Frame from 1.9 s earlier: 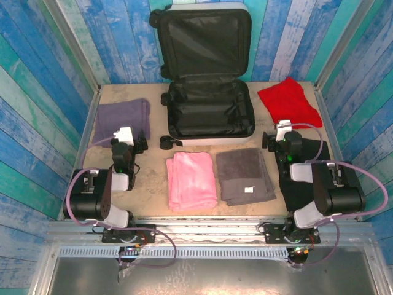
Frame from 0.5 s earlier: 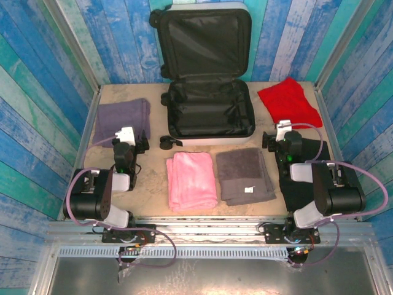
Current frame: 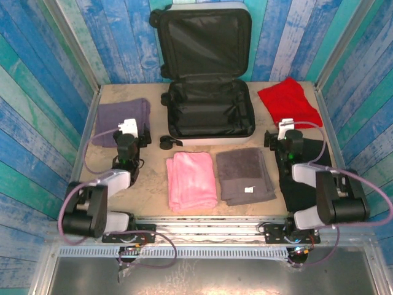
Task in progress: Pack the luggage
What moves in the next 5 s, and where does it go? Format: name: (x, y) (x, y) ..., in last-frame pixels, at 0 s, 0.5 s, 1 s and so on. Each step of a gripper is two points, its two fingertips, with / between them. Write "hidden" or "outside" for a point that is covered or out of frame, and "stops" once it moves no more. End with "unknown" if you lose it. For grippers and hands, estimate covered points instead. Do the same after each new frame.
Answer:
red garment: (289, 106) (289, 106) (289, 106) (288, 106) (286, 105) (285, 105) (283, 108) (281, 112) (279, 115) (277, 119) (278, 120)
robot's left gripper: (123, 128)/(144, 125) (101, 118)/(124, 110) (122, 116)/(144, 113) (142, 118)/(163, 119) (169, 115)/(190, 124) (192, 117)/(210, 133) (236, 115)/(245, 137) (274, 124)/(279, 146) (281, 120)/(286, 141) (282, 122)/(285, 136) (281, 127)/(281, 128)
robot's right gripper: (268, 131)/(290, 130) (315, 106)/(332, 120) (307, 116)/(315, 133) (295, 117)/(303, 134) (299, 116)/(305, 130) (302, 122)/(302, 122) (304, 114)/(304, 114) (301, 116)/(301, 116) (296, 119)/(296, 119) (293, 118)/(293, 118) (291, 116)/(291, 118)

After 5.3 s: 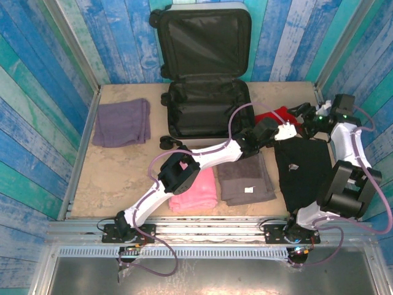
red garment: (278, 121) (279, 122) (280, 122) (283, 119) (286, 117) (283, 91) (237, 81) (207, 93) (195, 105) (202, 114) (208, 116)
robot's left gripper: (281, 127)/(282, 128) (283, 129)/(283, 129) (283, 130)/(283, 131) (283, 133)/(283, 133) (276, 129)/(282, 142) (217, 96)/(236, 106) (148, 102)/(170, 94) (128, 126)/(145, 113) (123, 130)/(140, 117) (126, 128)/(144, 116) (141, 126)/(161, 119)
robot's right gripper: (288, 111)/(294, 127) (288, 121)/(294, 138) (287, 124)/(290, 143) (282, 125)/(284, 141) (285, 120)/(285, 122) (293, 80)/(294, 81) (233, 62)/(235, 62) (199, 86)/(200, 87) (188, 97)/(189, 98) (202, 104)/(203, 105) (218, 118)/(228, 117)

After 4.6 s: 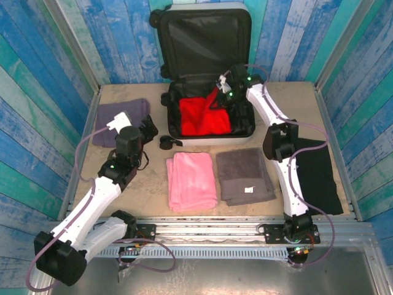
black garment: (308, 175) (308, 175) (308, 175) (308, 175) (306, 174) (298, 164) (290, 154) (290, 154) (289, 150) (287, 142) (287, 136)
robot's left gripper: (130, 127)/(149, 117) (143, 126)/(164, 120) (155, 115)/(175, 112) (168, 115)/(188, 116) (167, 118)/(187, 118) (165, 122)/(185, 121) (166, 122)/(186, 121) (178, 124)/(196, 129) (183, 127)/(202, 134) (184, 124)/(204, 131) (190, 123)/(209, 127)
robot's right gripper: (209, 108)/(210, 109) (221, 117)/(235, 115) (241, 98)/(260, 95) (283, 128)/(304, 133) (275, 150)/(285, 153) (268, 133)/(271, 133) (271, 118)/(291, 122) (305, 162)/(319, 182) (287, 176)/(296, 194) (288, 163)/(290, 168) (298, 158)/(298, 158)

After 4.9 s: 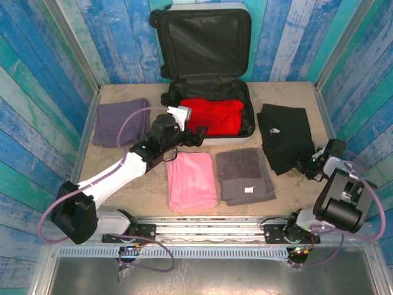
black garment: (286, 138) (289, 128) (291, 118) (279, 98) (267, 97) (260, 100) (256, 101) (256, 103) (234, 101) (212, 99) (208, 99)
robot's left gripper: (189, 124)/(208, 129) (202, 118)/(221, 123) (204, 115)/(221, 112) (209, 121)/(215, 105) (232, 116)/(227, 97) (235, 118)/(228, 99) (232, 122)/(226, 104) (235, 112)/(231, 99) (220, 100)/(220, 99) (194, 87)/(194, 87) (186, 90)/(187, 89)
robot's right gripper: (293, 163)/(293, 164) (308, 140)/(309, 140) (308, 102)/(309, 103) (292, 81)/(292, 81) (285, 78)/(286, 78) (280, 79)/(280, 79) (275, 85)/(275, 85) (271, 89)/(271, 90) (261, 87)/(262, 87) (235, 88)/(235, 88) (226, 91)/(227, 91)

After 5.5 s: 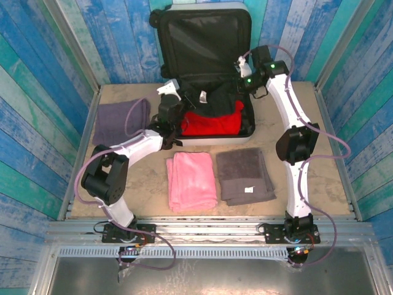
black garment: (211, 100) (213, 105) (215, 116) (214, 118) stops
robot's left gripper: (192, 91)/(193, 90) (192, 99)/(193, 98) (186, 112)/(201, 105) (178, 112)/(197, 108) (171, 107)/(193, 104) (179, 102)/(192, 100) (176, 106)/(190, 103) (173, 101)/(190, 97) (170, 105)/(187, 100) (176, 108)/(192, 106) (176, 111)/(191, 111)
robot's right gripper: (228, 92)/(229, 92) (231, 98)/(232, 98) (231, 101)/(245, 103) (236, 97)/(251, 101) (235, 98)/(250, 105) (231, 99)/(243, 105) (232, 97)/(236, 99) (226, 95)/(226, 95) (233, 93)/(234, 93) (233, 95)/(247, 91) (234, 87)/(249, 87)

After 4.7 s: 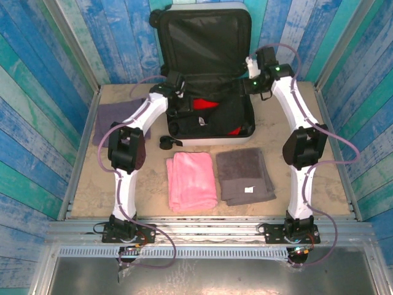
robot's left gripper: (176, 109)/(192, 108) (180, 116)/(192, 116) (186, 121)/(186, 121) (185, 118)/(186, 118) (183, 105)/(184, 105) (178, 90)/(190, 90) (181, 92)/(185, 92) (186, 115)/(186, 115) (174, 101)/(189, 100) (98, 113)/(115, 97) (114, 152)/(118, 134)
robot's right gripper: (237, 91)/(252, 88) (229, 95)/(244, 95) (231, 104)/(235, 104) (233, 98)/(234, 98) (236, 95)/(238, 94) (236, 98)/(251, 94) (237, 84)/(240, 84) (235, 108)/(237, 108) (233, 103)/(244, 103) (235, 85)/(250, 84) (236, 109)/(253, 106)

